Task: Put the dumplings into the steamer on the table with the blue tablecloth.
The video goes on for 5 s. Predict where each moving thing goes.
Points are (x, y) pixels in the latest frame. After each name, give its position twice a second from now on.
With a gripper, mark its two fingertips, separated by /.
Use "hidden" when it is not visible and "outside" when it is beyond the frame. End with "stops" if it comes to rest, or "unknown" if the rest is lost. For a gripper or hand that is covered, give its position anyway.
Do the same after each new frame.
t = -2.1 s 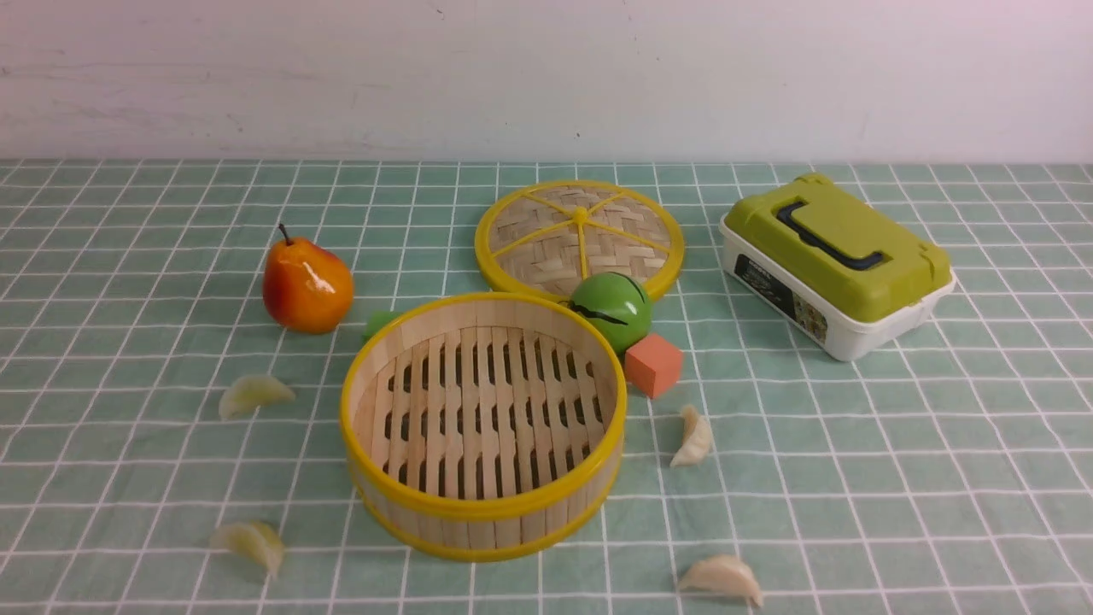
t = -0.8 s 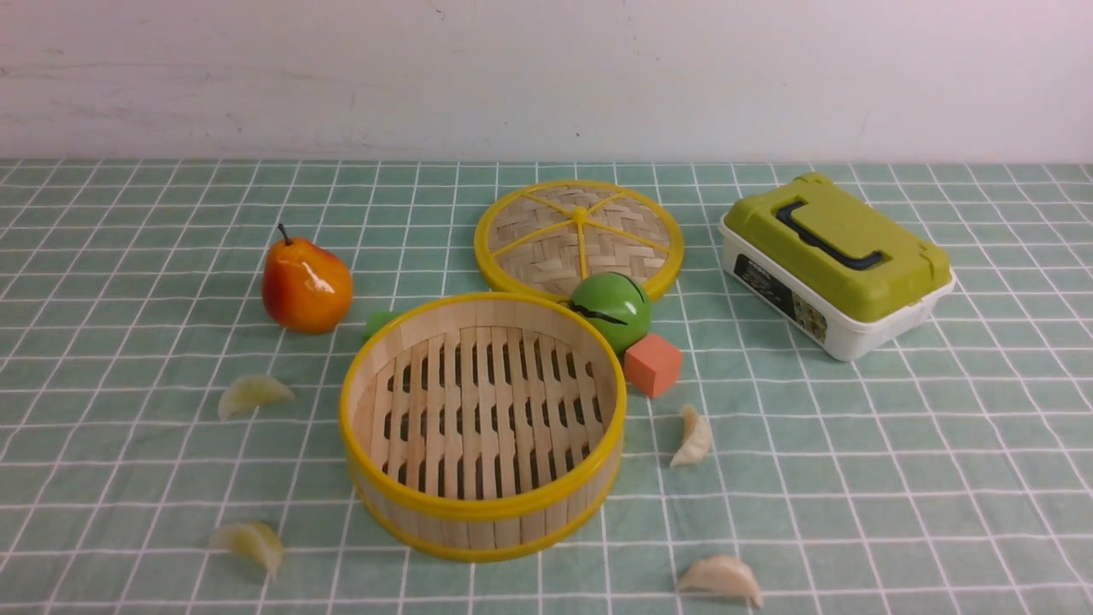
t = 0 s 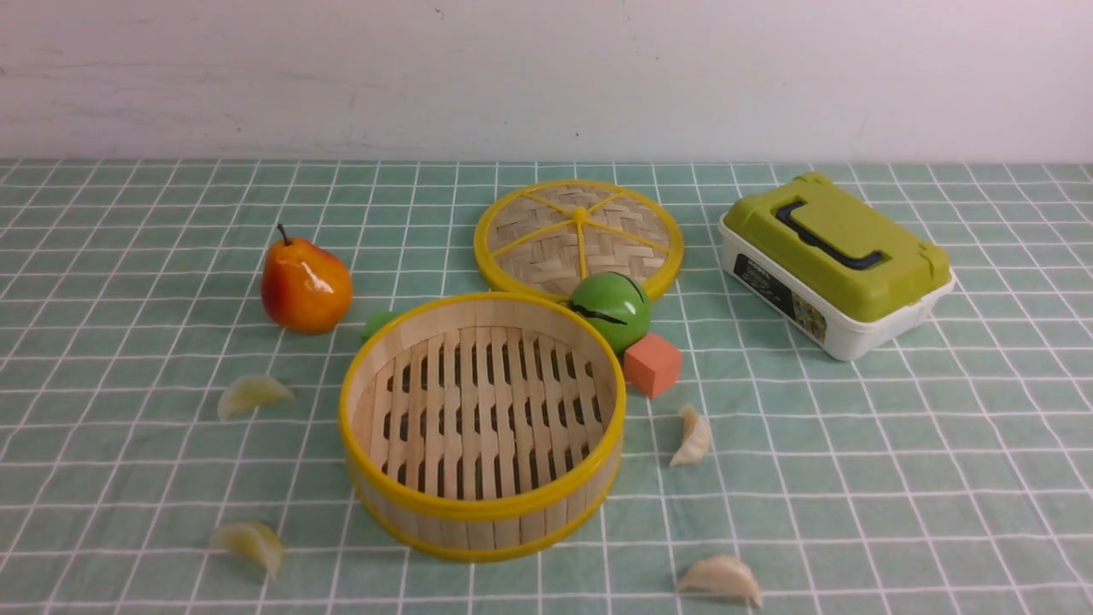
pale green dumpling: (254, 395) (254, 395) (254, 395) (254, 395) (258, 396) (345, 301) (417, 360) (436, 378) stops
robot's left gripper: outside outside (210, 328)/(210, 328) (210, 336)/(262, 344) (246, 389)/(280, 398) (288, 316)/(318, 311) (426, 377)/(453, 372) (369, 336)/(428, 329) (219, 524)/(282, 494) (229, 551)/(278, 530) (351, 351)/(383, 344)
robot's right gripper: outside outside (974, 556)/(975, 555) (922, 571)/(924, 570) (917, 559)/(920, 557) (906, 555)/(909, 553) (900, 552)/(904, 549) (898, 552)/(904, 548) (897, 551)/(905, 546) stops

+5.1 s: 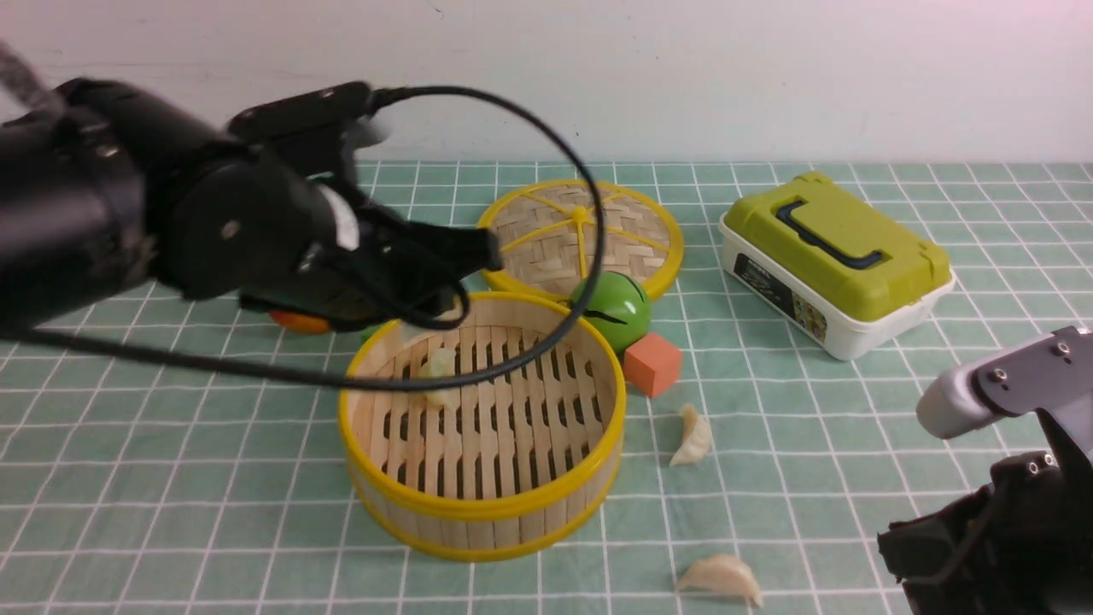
white dumpling: (721, 579) (721, 579) (721, 579) (721, 579) (667, 515) (599, 434) (475, 465) (470, 463) stops
robot's left gripper: (414, 303)/(445, 297) (507, 364)/(534, 360) (498, 368)/(537, 364) (319, 213)/(376, 216) (37, 469)/(84, 476) outside outside outside stops
robot's right gripper: (886, 550)/(897, 545) (880, 551)/(893, 545) (876, 575)/(892, 565) (736, 562)/(775, 521) (696, 586)/(708, 547) (558, 416)/(580, 398) (442, 448)/(466, 434) (444, 356)/(498, 330) (703, 417)/(758, 413) (682, 407)/(734, 407) (674, 422)/(721, 425)

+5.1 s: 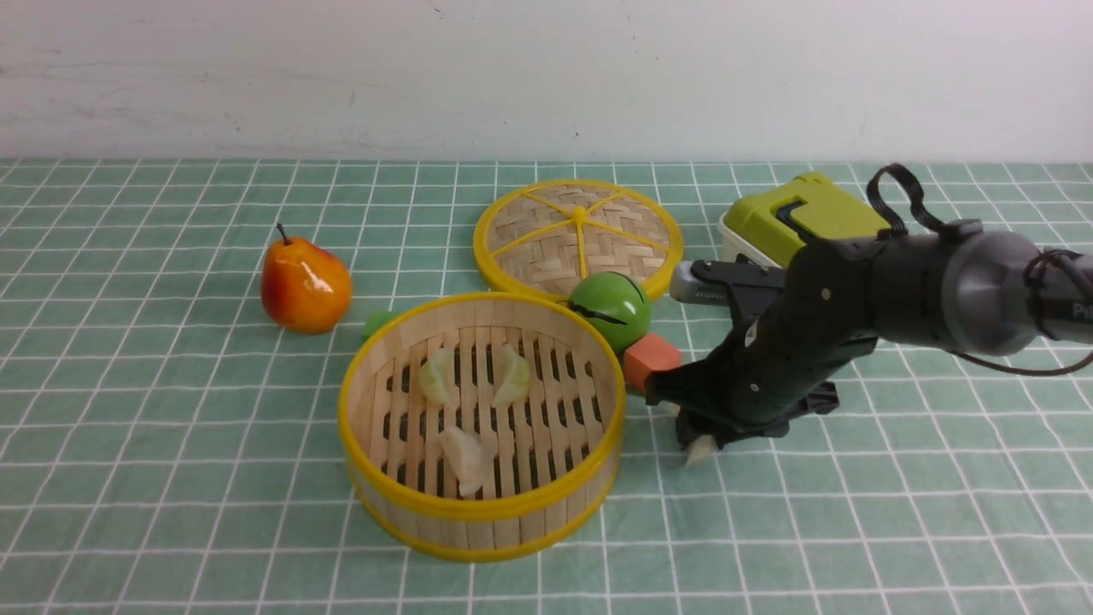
white dumpling: (693, 434) (601, 431) (524, 431) (509, 441) stops
robot's right gripper: (679, 432)/(716, 433) (625, 305)/(648, 300) (509, 430)/(544, 416) (747, 139)/(763, 129) (916, 353)/(916, 353) outside outside outside stops

